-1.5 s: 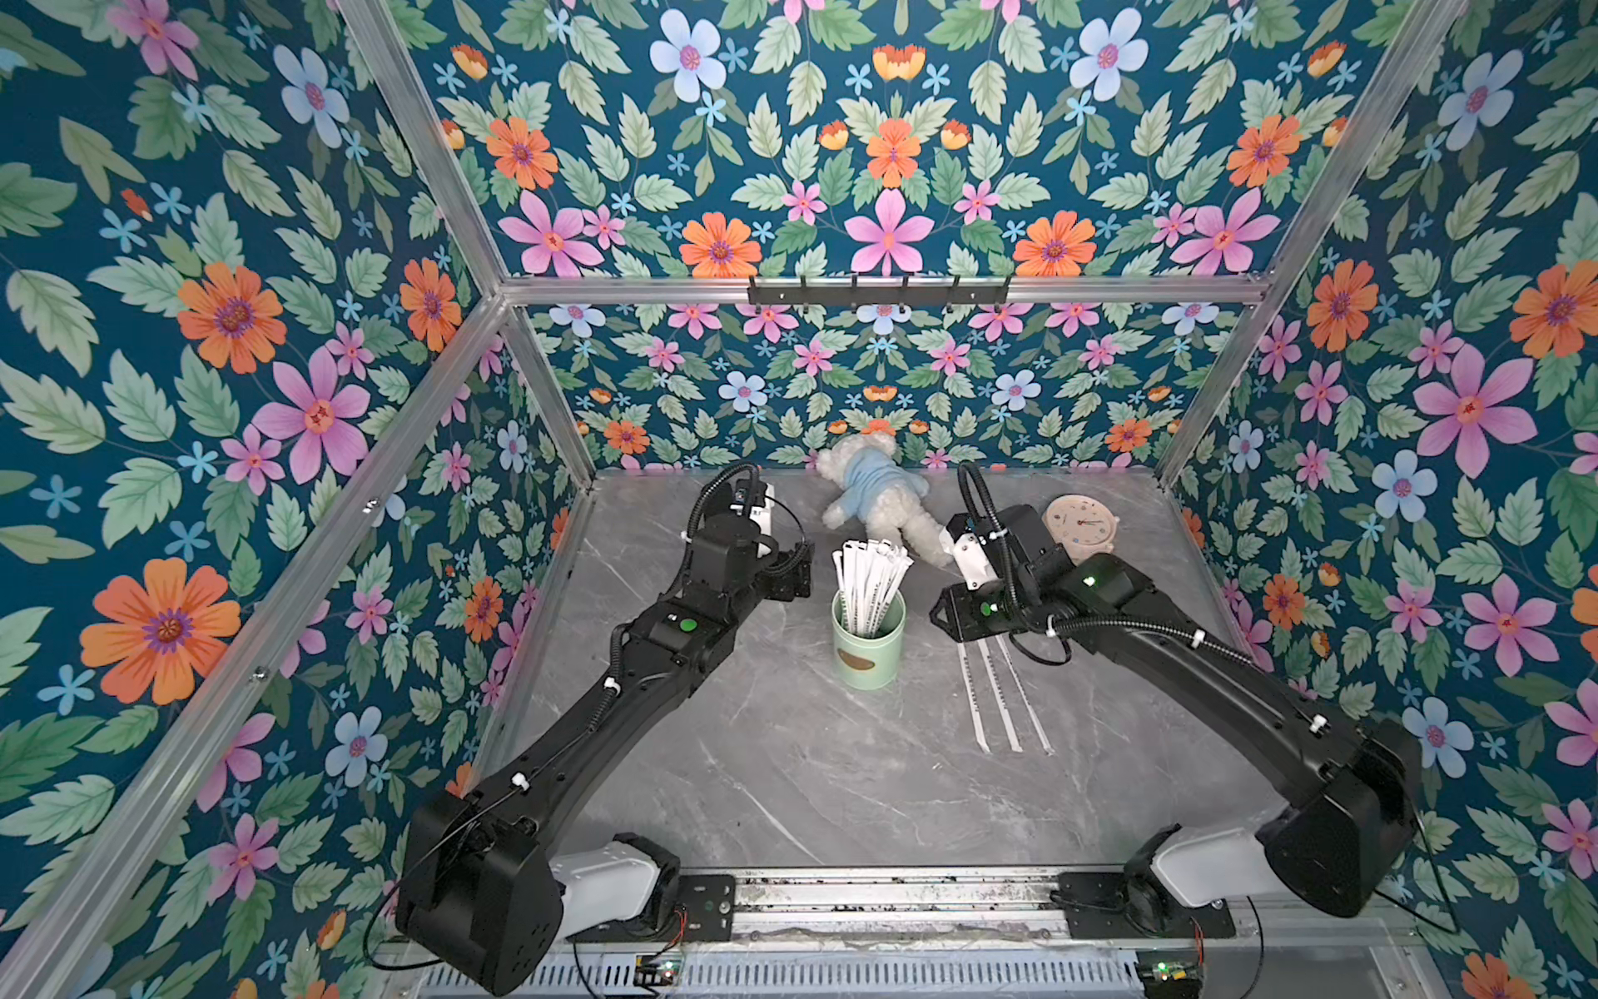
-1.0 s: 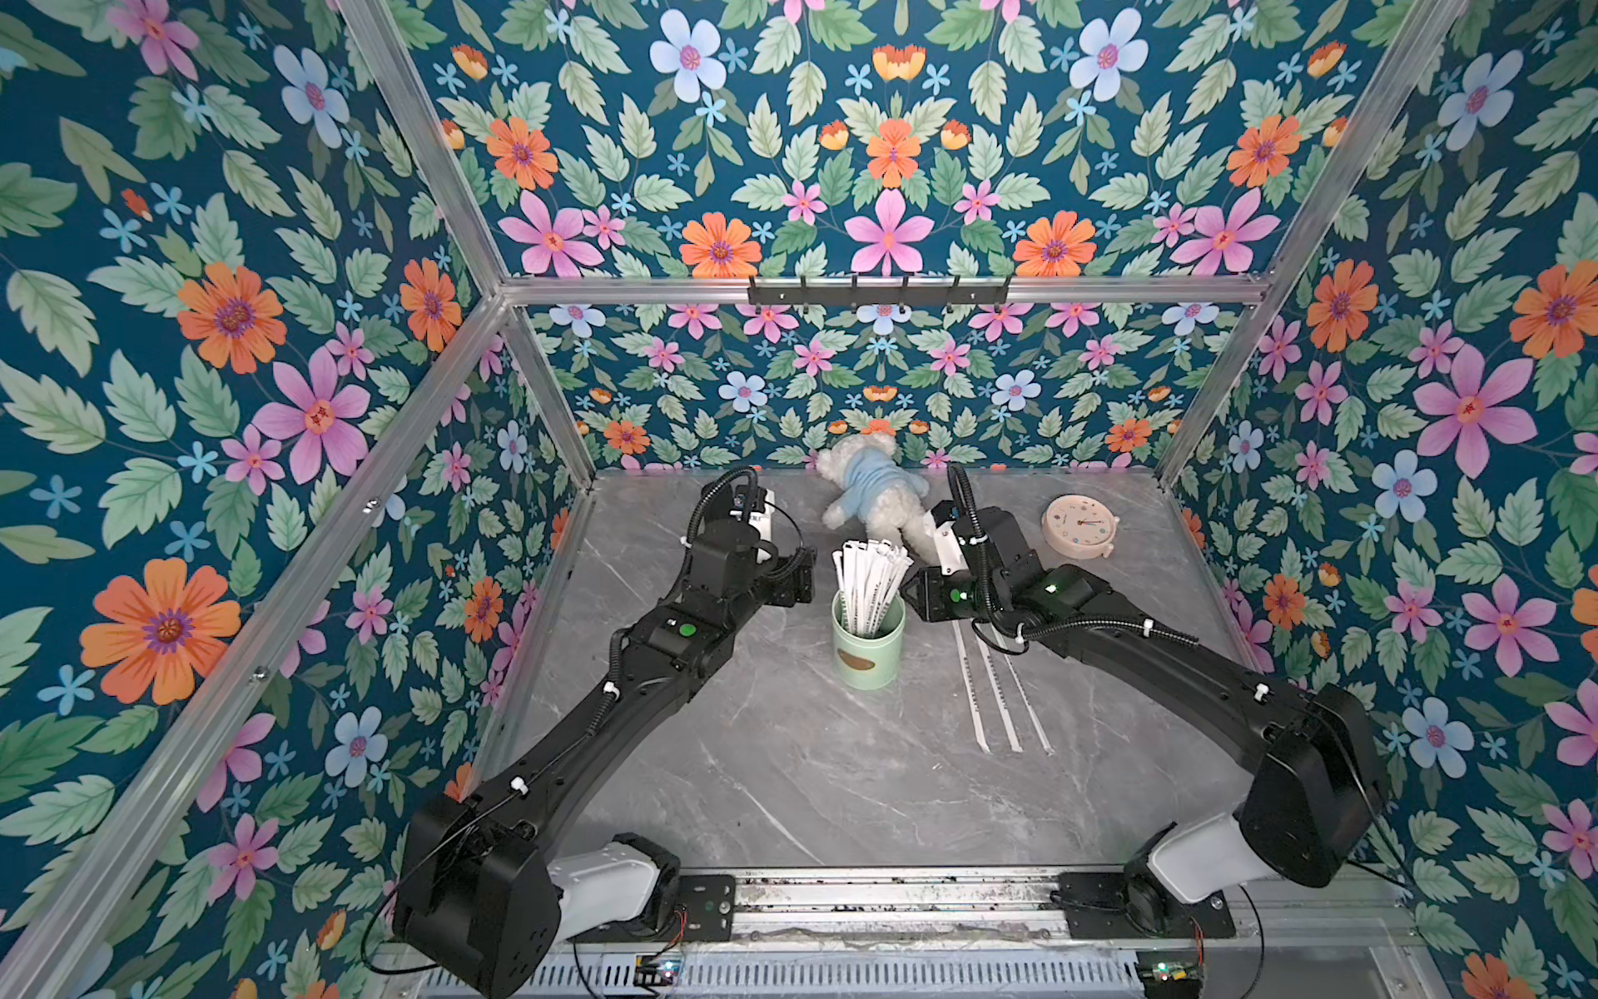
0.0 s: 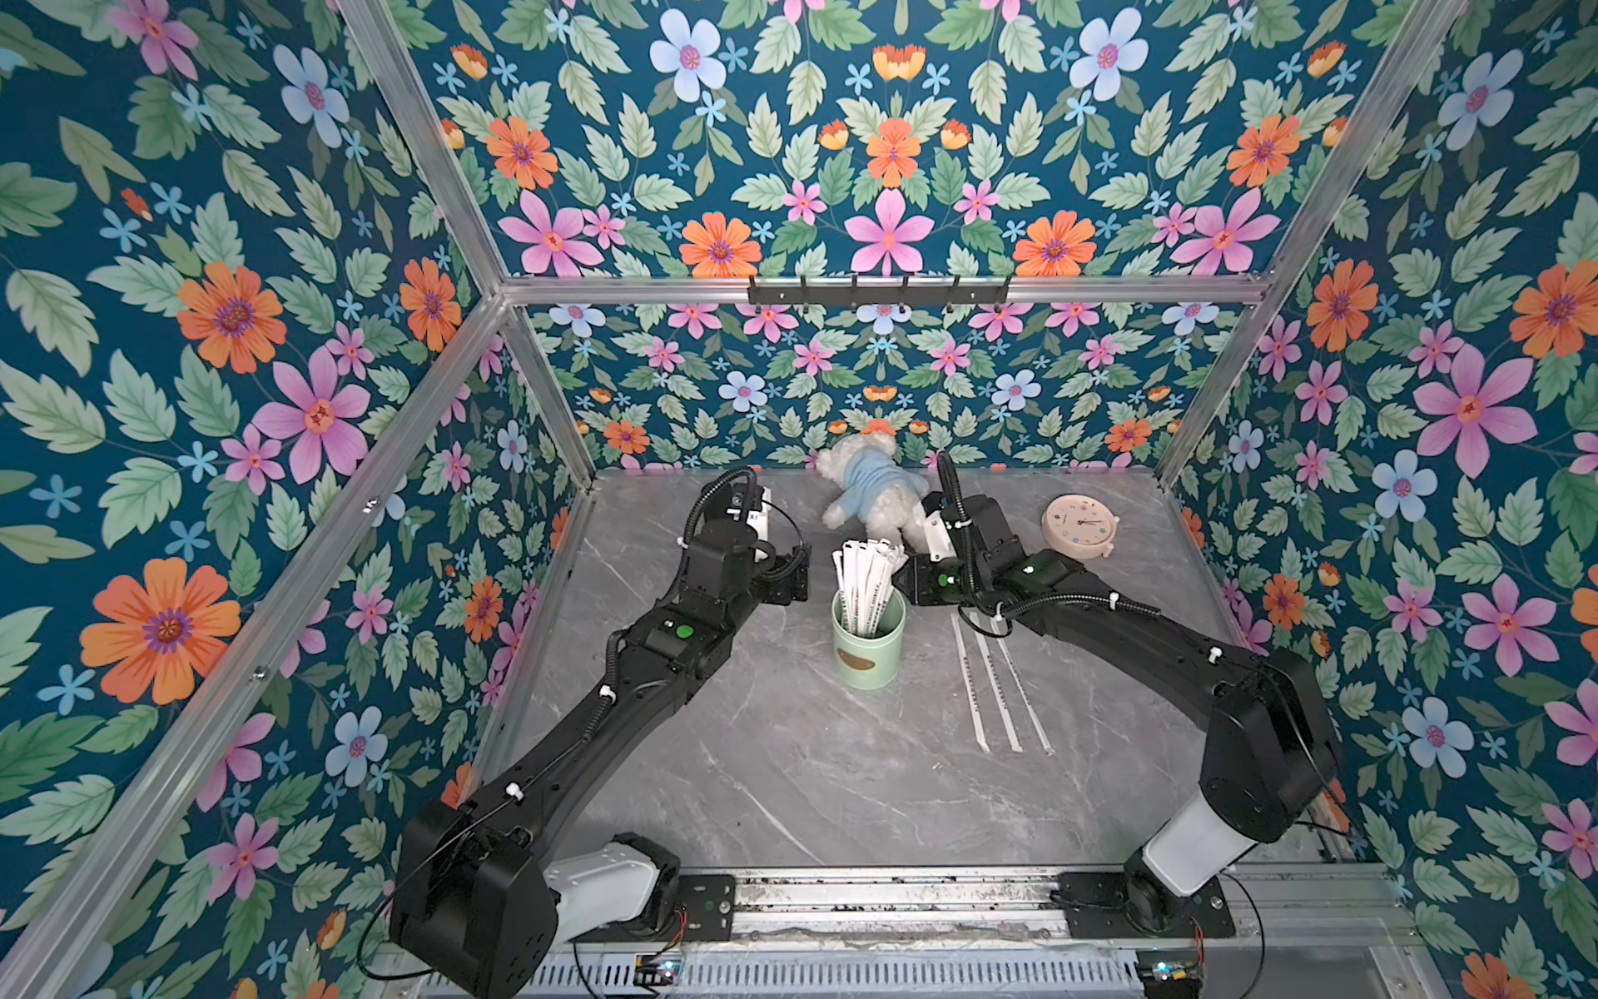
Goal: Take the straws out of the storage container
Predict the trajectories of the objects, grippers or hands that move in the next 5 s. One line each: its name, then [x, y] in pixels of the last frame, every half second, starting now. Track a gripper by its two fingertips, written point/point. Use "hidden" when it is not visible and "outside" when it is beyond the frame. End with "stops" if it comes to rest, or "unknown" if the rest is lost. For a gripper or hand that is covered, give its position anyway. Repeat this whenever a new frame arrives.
white wrapped straw: [886, 602] [886, 602] [886, 602] [885, 602] [881, 602] [883, 602] [887, 601] [891, 593] [900, 577] [932, 558] [1019, 576]
robot's right gripper: [894, 579]/[905, 579] [887, 579]/[894, 579] [890, 580]/[896, 579] [889, 581]/[895, 580] [885, 583]/[892, 583] [888, 583]/[892, 583] [895, 584]/[899, 584] [899, 567]/[903, 567] [911, 548]/[915, 547] [937, 523]/[940, 522] [1041, 535]/[1044, 534]

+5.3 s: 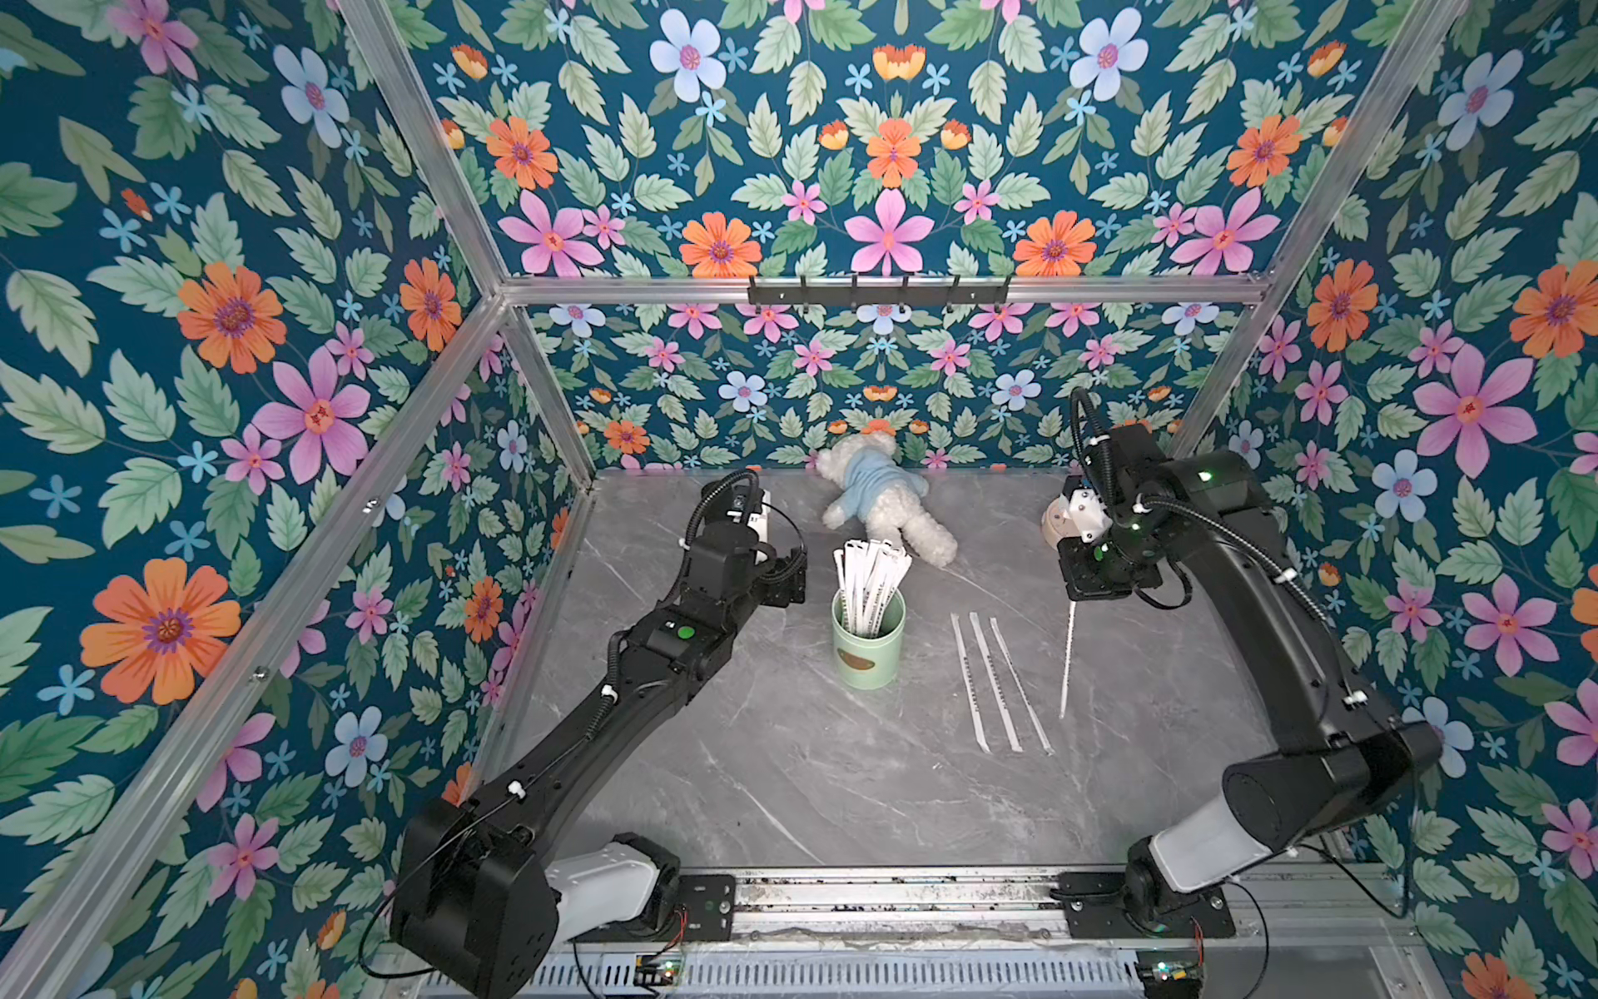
white wrapped straw: [1069, 649] [1076, 687] [1059, 679] stops
robot's right gripper: [1070, 593]/[1073, 593] [1067, 633]/[1067, 633] [1051, 628]/[1052, 628] [1041, 630]/[1047, 629] [1038, 629]/[1045, 628] [983, 608]/[998, 607] [900, 586]/[916, 584] [884, 587]/[896, 586] [880, 586]/[891, 585] stops

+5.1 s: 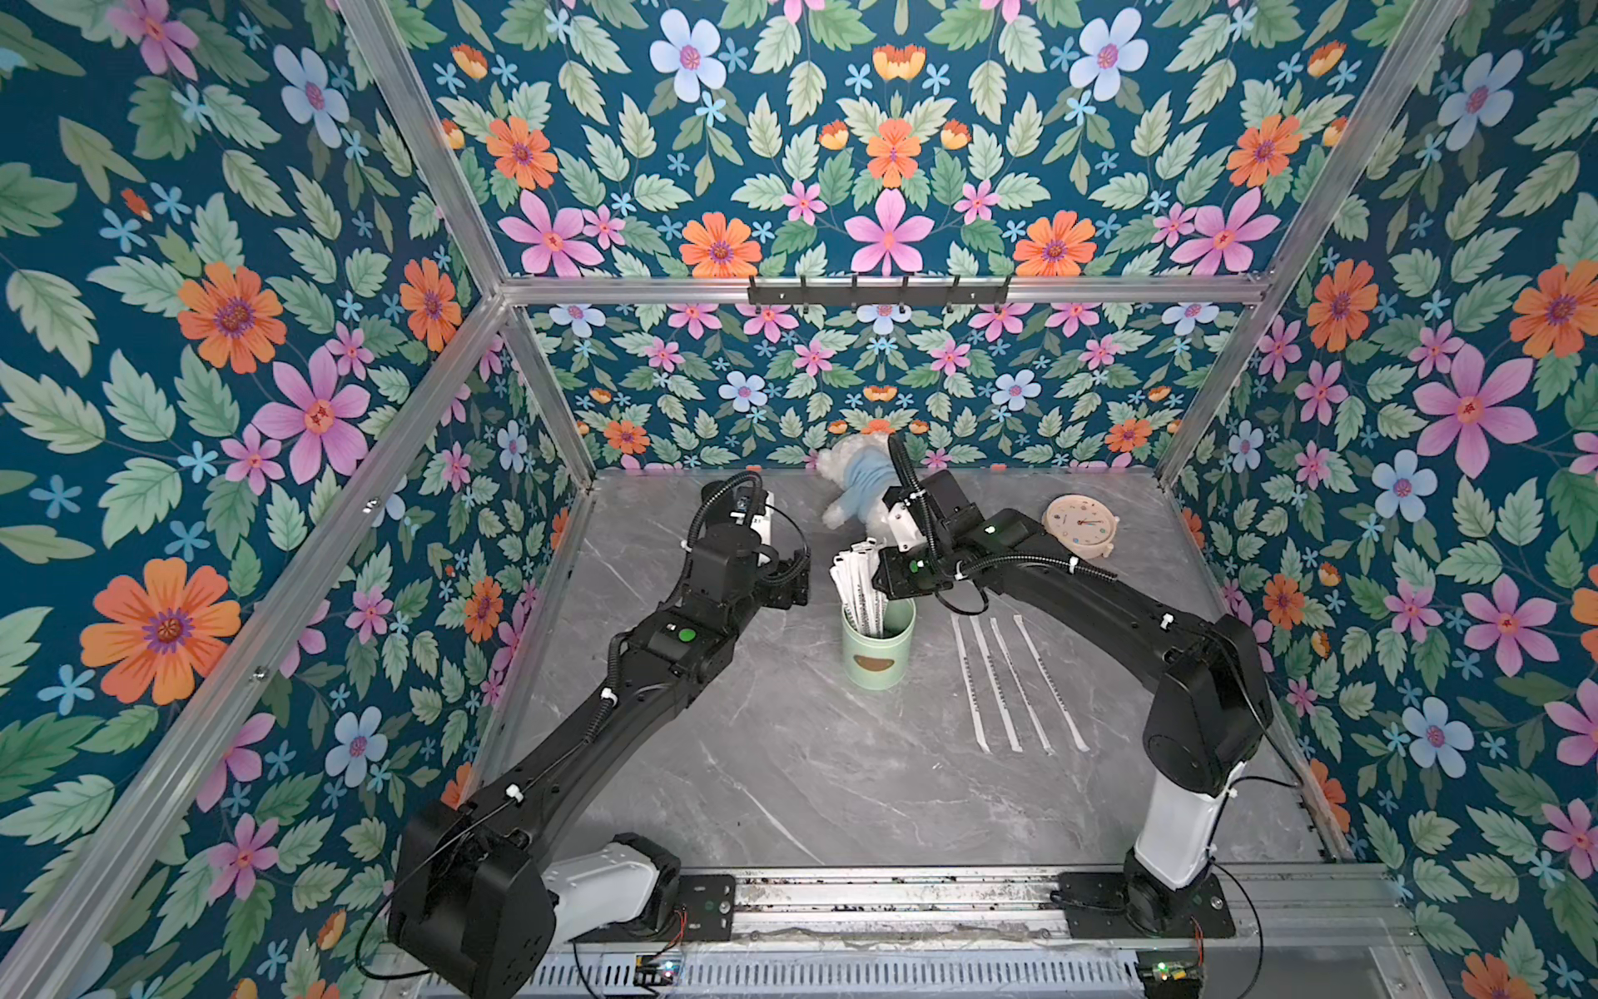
white wrapped straw: [876, 602] [878, 602] [882, 598] [884, 592] [886, 582] [901, 564] [936, 560] [994, 557] [1048, 604] [1091, 634] [1106, 664]
robot's right gripper: [874, 583]/[881, 582] [877, 587]/[881, 586] [886, 582]/[890, 581] [888, 572]/[890, 571] [891, 555]/[893, 555] [912, 532]/[913, 532] [942, 526]/[942, 526] [1003, 530]/[1004, 530] [1064, 564]/[1064, 564] [1097, 588]/[1098, 588] [1100, 612]/[1100, 612]

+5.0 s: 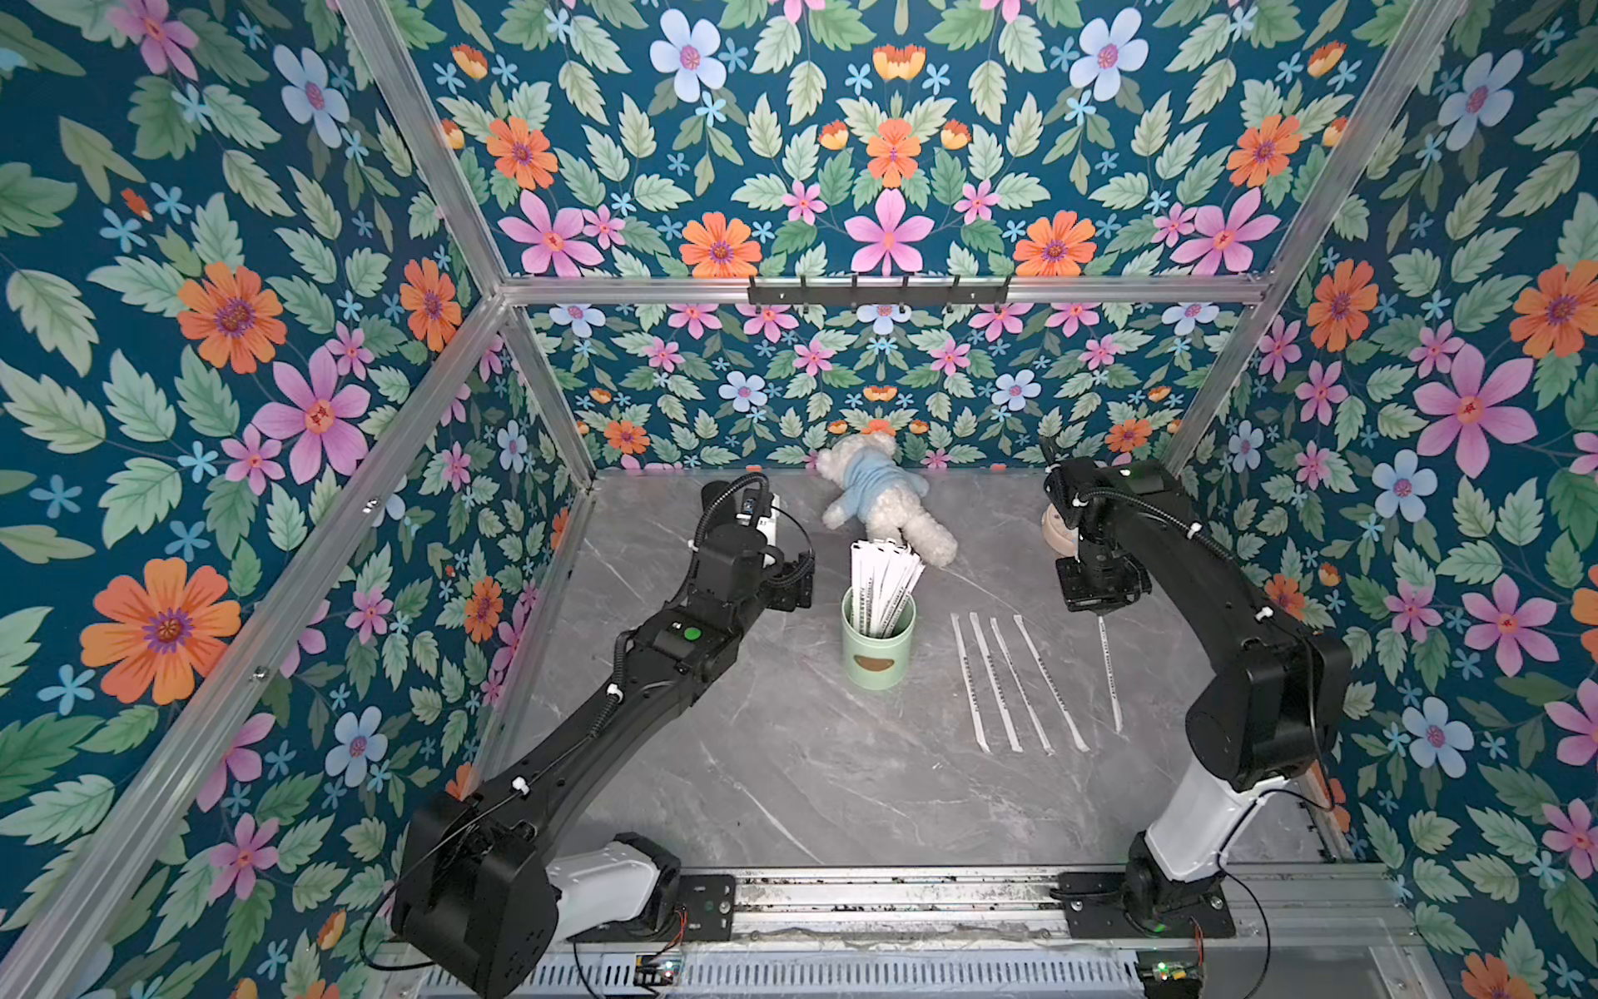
white wrapped straw: [1106, 664] [1094, 671] [1088, 676] [1085, 677] [1080, 677] stops
robot's right gripper: [1100, 612]/[1100, 612] [1081, 619]/[1081, 619] [1078, 621]/[1079, 621] [1071, 626]/[1074, 626] [1065, 626]/[1071, 625] [1061, 623]/[1069, 622] [977, 600]/[992, 600] [919, 594]/[933, 595] [906, 590]/[919, 591] stops

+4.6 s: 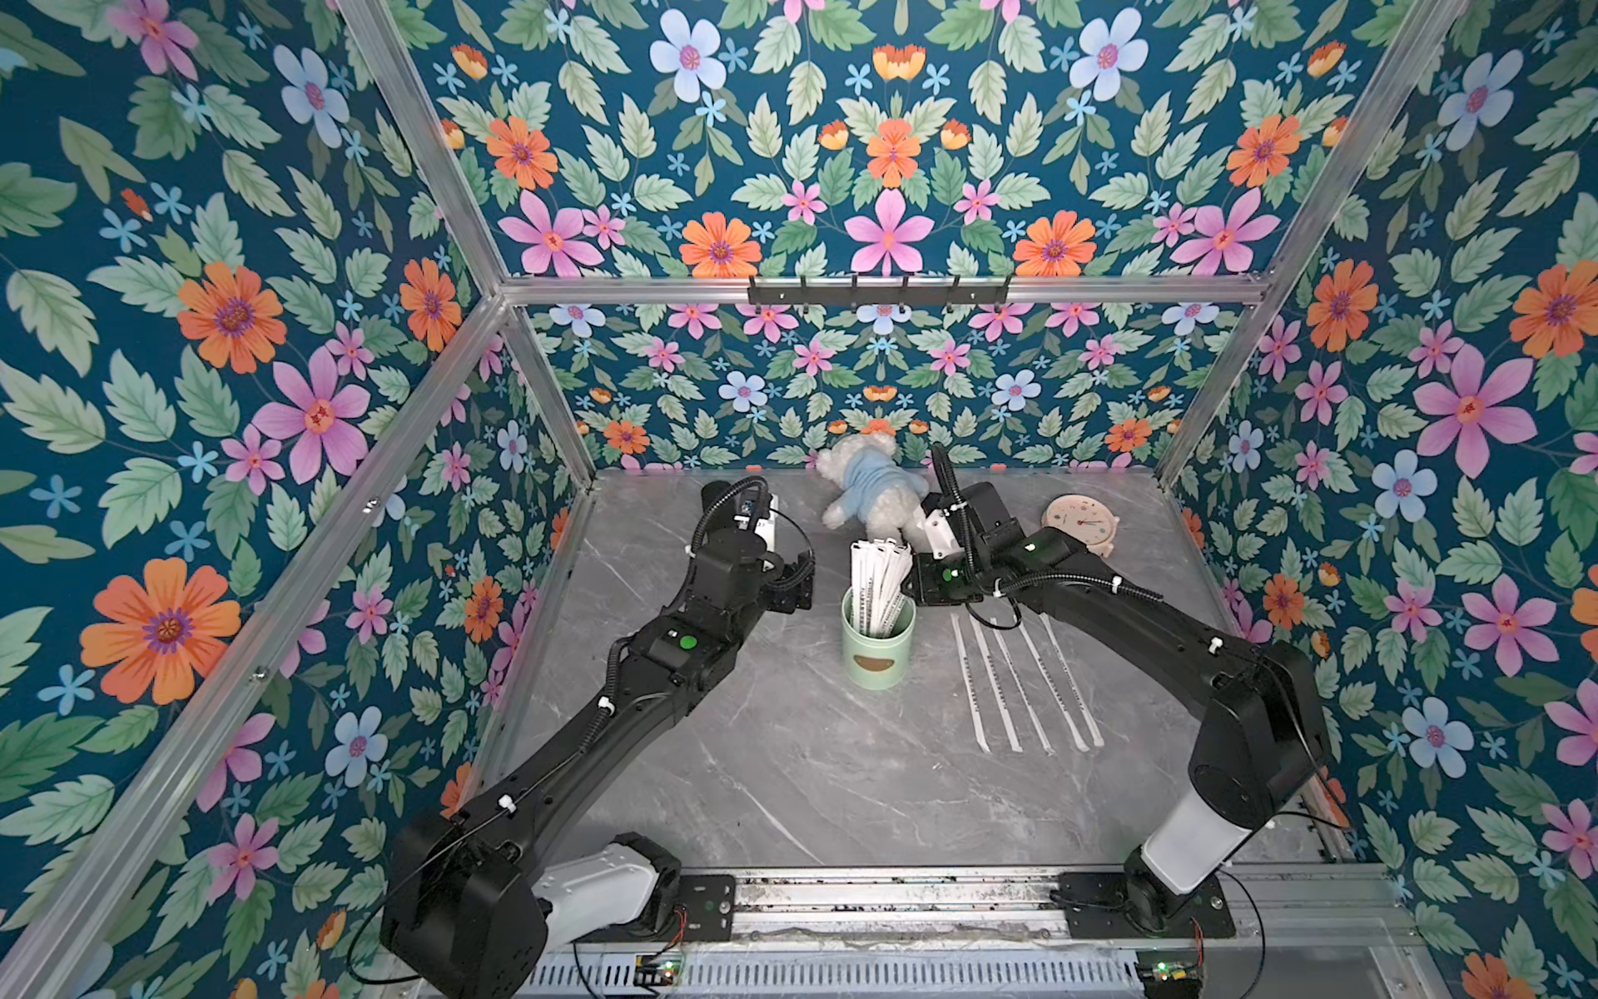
white wrapped straw: [891, 604] [891, 602] [891, 600] [891, 594] [891, 584] [899, 577] [935, 561] [1033, 557] [1108, 586] [1122, 640] [1101, 669]
robot's right gripper: [903, 588]/[910, 588] [904, 590]/[906, 590] [904, 588]/[906, 588] [905, 577]/[907, 577] [904, 563]/[906, 562] [914, 554]/[916, 553] [941, 531]/[943, 530] [1045, 530]/[1047, 529] [1113, 549]/[1114, 549] [1117, 591]/[1118, 591] [1089, 616]/[1091, 616]

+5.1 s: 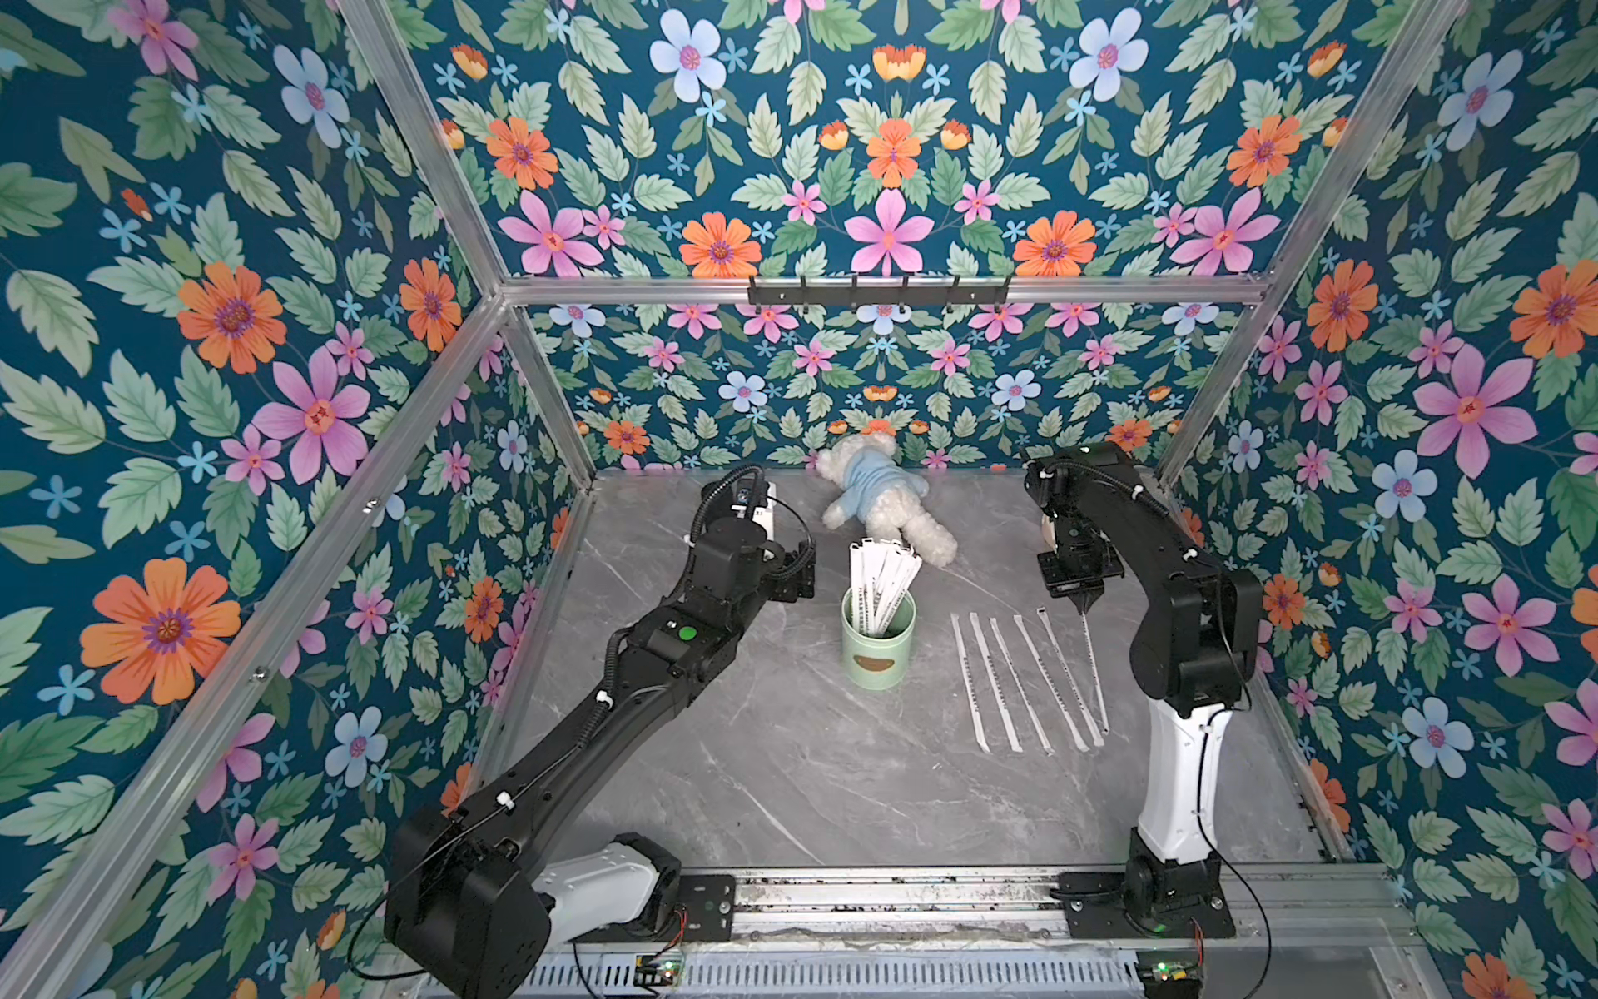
robot's right gripper: [1085, 613]/[1087, 613] [1096, 622]/[1098, 622] [1084, 618]/[1089, 617] [1081, 619]/[1091, 617] [1015, 604]/[1029, 604] [888, 582]/[903, 578] [866, 585]/[878, 582] stops

